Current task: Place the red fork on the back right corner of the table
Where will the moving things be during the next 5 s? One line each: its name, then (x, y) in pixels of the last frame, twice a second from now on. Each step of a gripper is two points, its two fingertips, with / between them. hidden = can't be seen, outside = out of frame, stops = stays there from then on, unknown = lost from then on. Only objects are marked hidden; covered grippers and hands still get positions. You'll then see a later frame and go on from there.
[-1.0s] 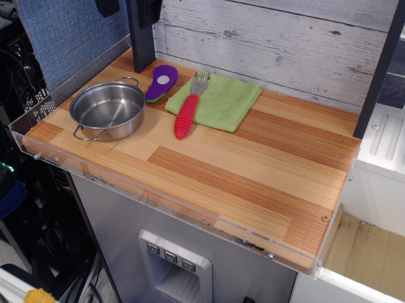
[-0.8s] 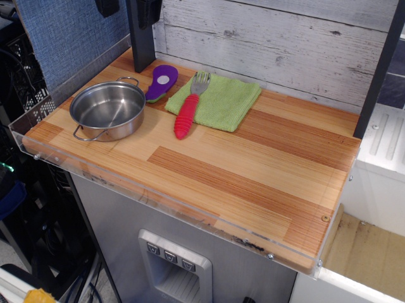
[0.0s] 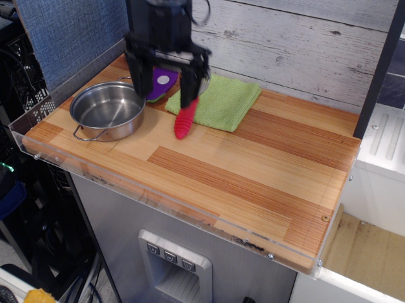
red-handled fork: (190, 106) (190, 106) (190, 106) (190, 106) (190, 106) (194, 106) (202, 98) (212, 89) (221, 80) (272, 105) (297, 139)
black robot gripper: (143, 96)/(186, 107) (151, 112)/(192, 125) (151, 117)/(190, 133) (156, 131)/(192, 147) (161, 126)/(196, 142) (171, 126)/(195, 137) (181, 120)/(201, 129) (189, 111)/(210, 120) (197, 102)/(220, 111) (248, 129)/(272, 139) (276, 166)/(300, 175)

